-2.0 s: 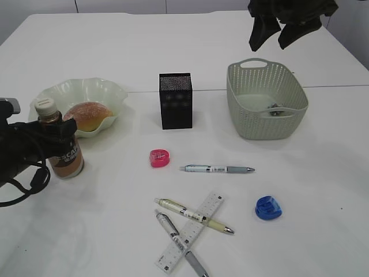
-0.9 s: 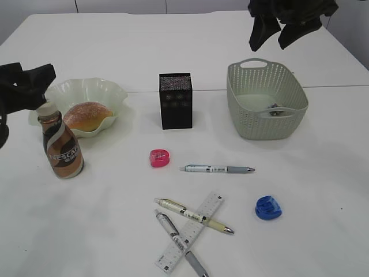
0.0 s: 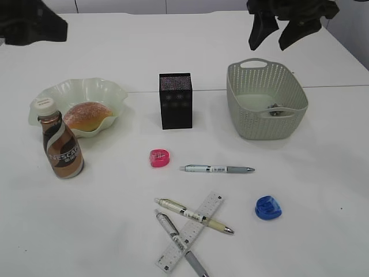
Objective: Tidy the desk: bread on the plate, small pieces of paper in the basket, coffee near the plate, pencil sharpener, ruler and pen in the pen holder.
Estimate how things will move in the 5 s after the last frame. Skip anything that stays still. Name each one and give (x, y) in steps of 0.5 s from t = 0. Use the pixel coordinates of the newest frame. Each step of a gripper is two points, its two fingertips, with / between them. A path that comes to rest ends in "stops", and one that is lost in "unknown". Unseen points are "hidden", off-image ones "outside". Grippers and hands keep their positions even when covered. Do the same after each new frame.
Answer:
robot's left gripper: (25, 30)/(60, 31) (91, 78)/(121, 79) (142, 124)/(166, 123) (148, 147)/(172, 146) (150, 150)/(174, 149) (152, 157)/(176, 156) (149, 156)/(172, 154) (150, 156)/(172, 153) (152, 156)/(173, 154) (150, 162)/(170, 161) (152, 162)/(167, 162)
robot's right gripper: (253, 46)/(278, 46) (253, 46)/(278, 47) (257, 59)/(282, 61) (289, 62)/(314, 65) stops

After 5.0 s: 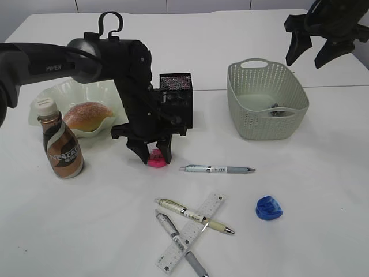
pink pencil sharpener: (157, 159) (155, 134) (170, 117) (174, 54) hidden hidden hidden hidden (173, 38) hidden hidden
robot's left gripper: (152, 162)/(167, 162) (145, 138)/(161, 139) (171, 117)/(187, 120) (172, 56)/(190, 59) outside outside outside (150, 15)/(167, 15) (169, 51)/(183, 51) (170, 62)/(184, 62) (171, 70)/(185, 70)

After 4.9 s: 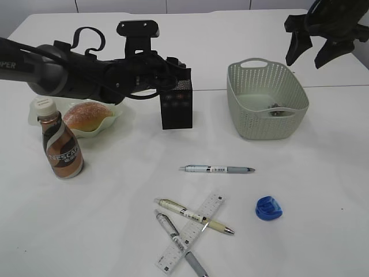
robot's left gripper: (171, 70)/(185, 70) (169, 70)/(183, 70) (167, 74)/(182, 74) (167, 78)/(182, 78) (167, 75)/(183, 75) (169, 74)/(185, 76) (167, 82)/(184, 83) (168, 70)/(188, 70) (160, 53)/(180, 54) (123, 79)/(145, 81) (108, 88)/(130, 90)
robot's right gripper: (290, 62)/(315, 64) (290, 62)/(315, 64) (290, 62)/(315, 64) (290, 62)/(315, 64) (290, 62)/(315, 64) (290, 62)/(315, 64) (290, 62)/(315, 64) (290, 62)/(315, 64) (290, 62)/(315, 64) (294, 62)/(319, 64) (304, 96)/(334, 97)

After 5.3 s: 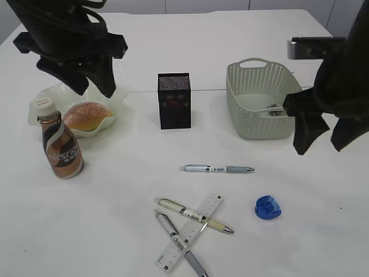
blue pencil sharpener: (268, 208) (268, 208) (268, 208) (268, 208) (268, 208) (268, 208) (267, 202) (265, 192) (263, 183) (252, 159) hidden
robot's left gripper: (88, 90)/(111, 92) (83, 91)/(106, 94) (80, 90)/(100, 93) (79, 90)/(99, 92) (79, 90)/(99, 92) (79, 90)/(99, 92) (79, 90)/(99, 92) (68, 70)/(86, 73) (42, 45)/(61, 48) (36, 42)/(54, 46) (36, 42)/(54, 45)
robot's right gripper: (299, 147)/(331, 145) (276, 162)/(306, 162) (260, 195)/(287, 189) (254, 209)/(280, 203) (253, 208)/(280, 203) (255, 215)/(282, 209) (258, 215)/(279, 210) (256, 206)/(276, 202) (252, 191)/(272, 187) (241, 167)/(259, 162) (215, 127)/(232, 121)

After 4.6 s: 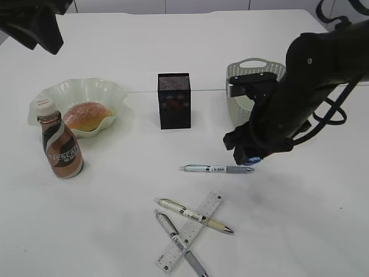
robot's left gripper: (36, 42)/(54, 46) (36, 41)/(54, 45) (36, 41)/(54, 44) (28, 37)/(46, 41) (24, 35)/(42, 40) (24, 34)/(42, 39) (21, 32)/(39, 37) stops
robot's right gripper: (238, 161)/(257, 156) (209, 125)/(226, 118) (182, 66)/(200, 59) (164, 58)/(180, 52) (168, 70)/(183, 64) (172, 71)/(187, 66) (171, 76)/(186, 72) (171, 76)/(186, 71) (170, 76)/(186, 71) (169, 77)/(187, 74) (166, 76)/(185, 72)

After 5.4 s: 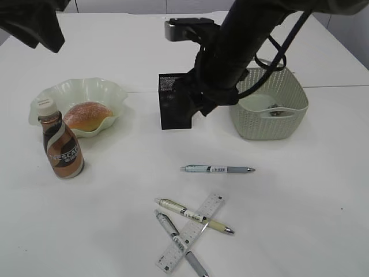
robot's left gripper: (38, 41)/(56, 44) (49, 37)/(68, 37) (91, 51)/(110, 52) (162, 120)/(181, 125) (176, 187)/(193, 195) (168, 226)/(191, 238) (174, 225)/(196, 241) (181, 219)/(203, 234) (181, 227)/(202, 242) (180, 232)/(200, 248) (183, 235)/(197, 245)
robot's right gripper: (181, 119)/(200, 113) (196, 127)/(215, 120) (263, 67)/(287, 64) (324, 159)/(353, 151) (364, 201)/outside (363, 199)/outside stops

